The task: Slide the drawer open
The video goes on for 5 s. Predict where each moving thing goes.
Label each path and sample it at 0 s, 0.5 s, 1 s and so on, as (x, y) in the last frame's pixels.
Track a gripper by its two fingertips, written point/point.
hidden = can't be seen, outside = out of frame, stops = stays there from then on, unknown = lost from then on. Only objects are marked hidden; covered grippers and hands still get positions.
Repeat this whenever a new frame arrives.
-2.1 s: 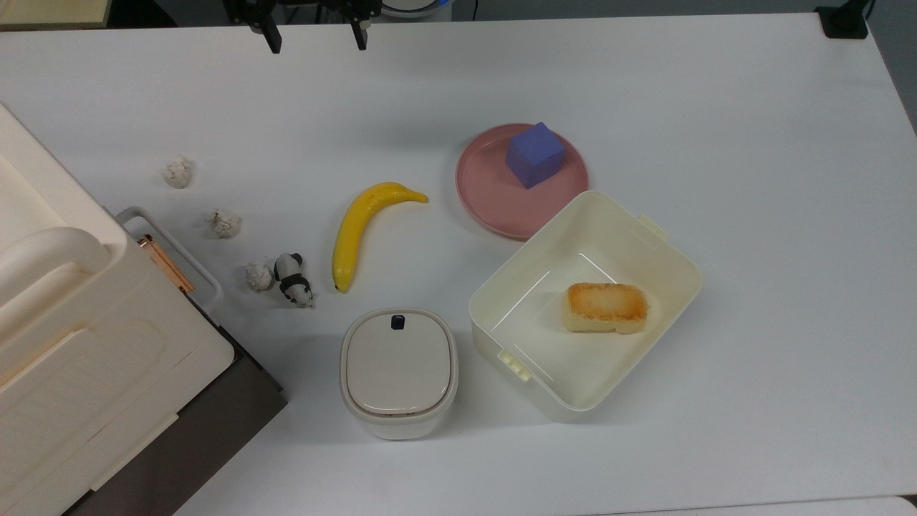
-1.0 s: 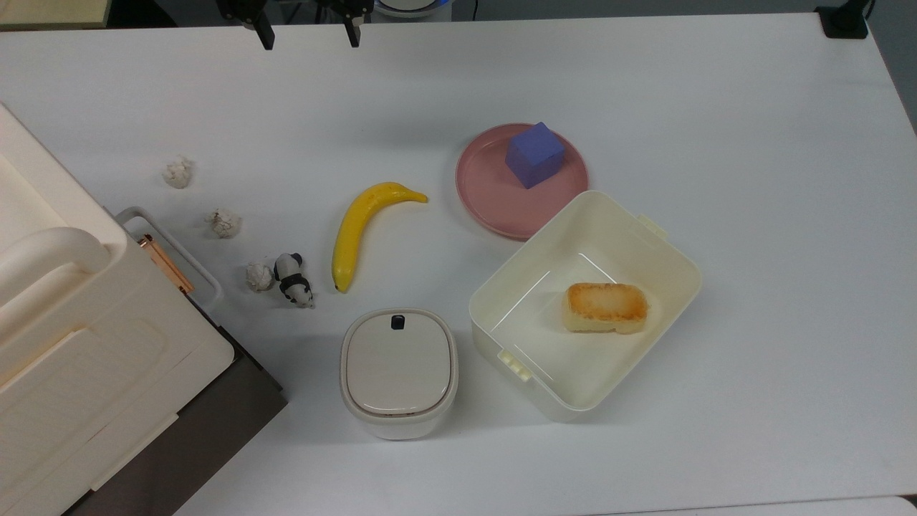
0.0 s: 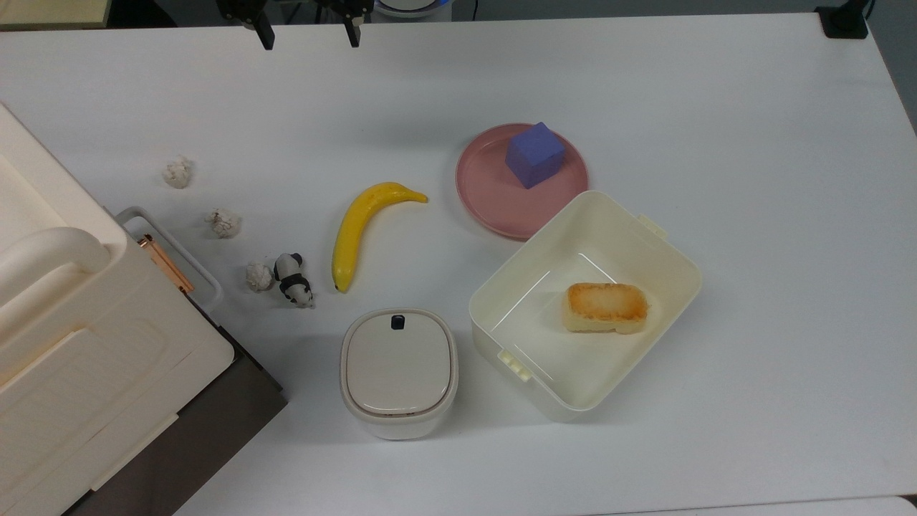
gripper: (274, 47)/(351, 43) (274, 47)/(351, 43) (275, 48)/(351, 44) (264, 75)/(342, 75) (242, 116)/(320, 95) (205, 164)/(283, 142) (202, 209)/(277, 188) (193, 233)/(268, 213) (165, 251)/(242, 235) stops

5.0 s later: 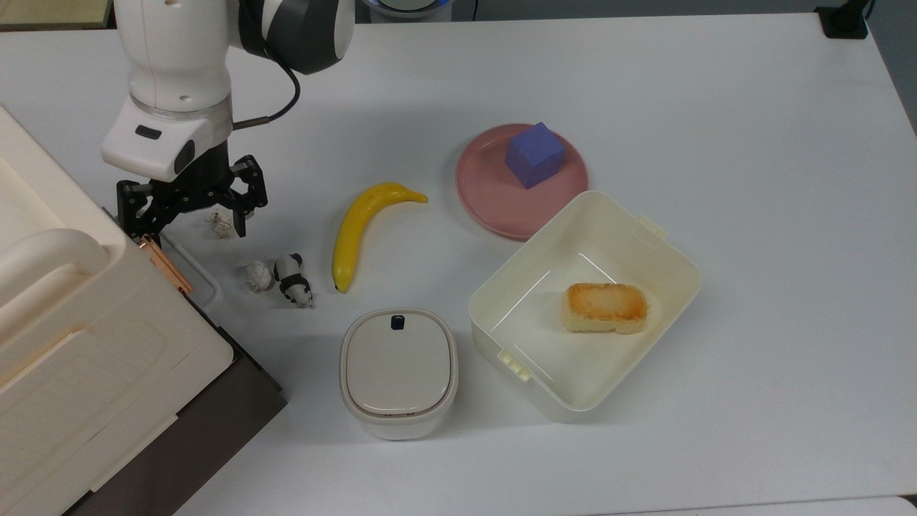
gripper: (162, 253)/(237, 236) (162, 252)/(237, 235) (164, 253)/(238, 235) (174, 238)/(245, 218) (209, 231)/(238, 222) (182, 213)/(209, 207) (172, 224)/(208, 216) (172, 242)/(207, 234) (170, 245)/(204, 238) (181, 245)/(195, 241) (181, 244)/(195, 241)

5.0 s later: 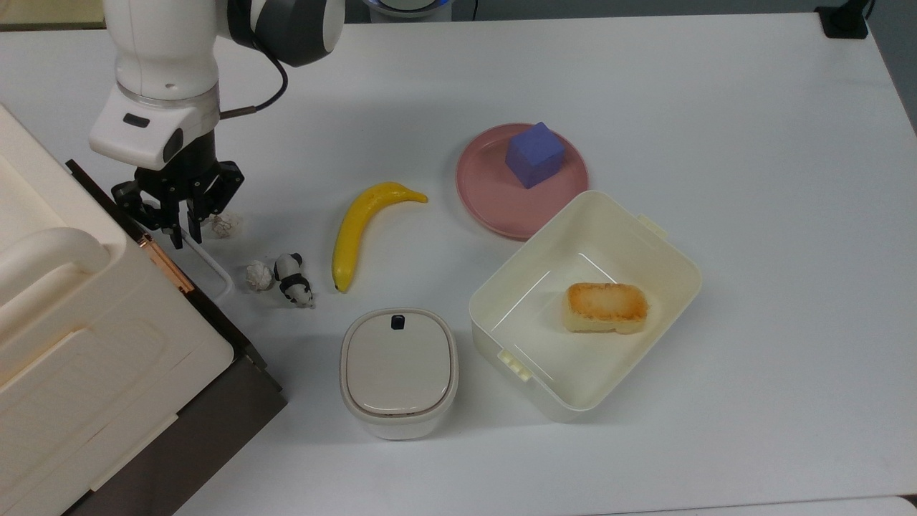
brown wooden drawer with white handle: (110, 304) (115, 301) (129, 291) (140, 283) (147, 280) (154, 277) (158, 274) (163, 270) (170, 264) (181, 258) (186, 254)
gripper: (181, 245)/(195, 241) (185, 242)/(199, 238) (199, 232)/(212, 228) (211, 223)/(223, 219) (219, 220)/(230, 217) (226, 217)/(236, 213) (229, 215)/(240, 211) (234, 211)/(245, 208) (243, 203)/(253, 199) (253, 198)/(264, 194) (258, 197)/(269, 193)

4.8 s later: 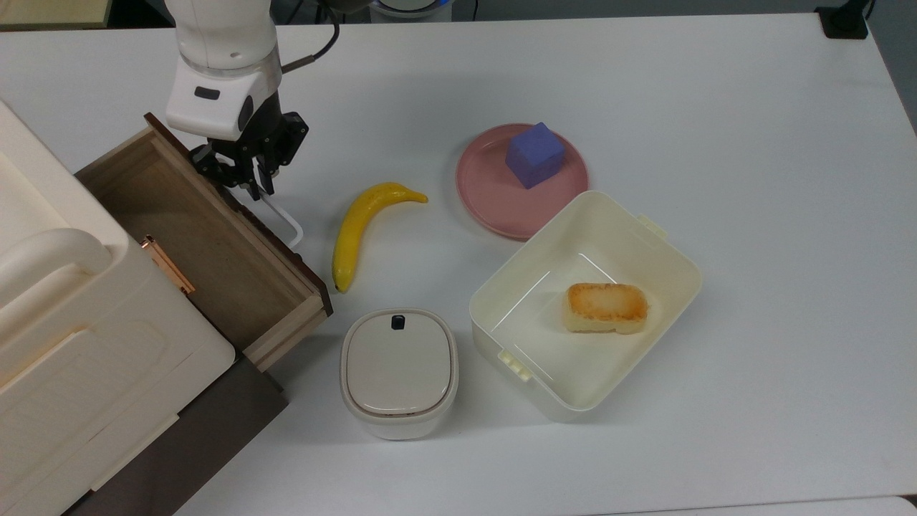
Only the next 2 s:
gripper: (257, 197)/(268, 193) (263, 194)/(274, 189) (256, 187)/(300, 167) (248, 143)/(315, 116) (299, 106)/(376, 97)

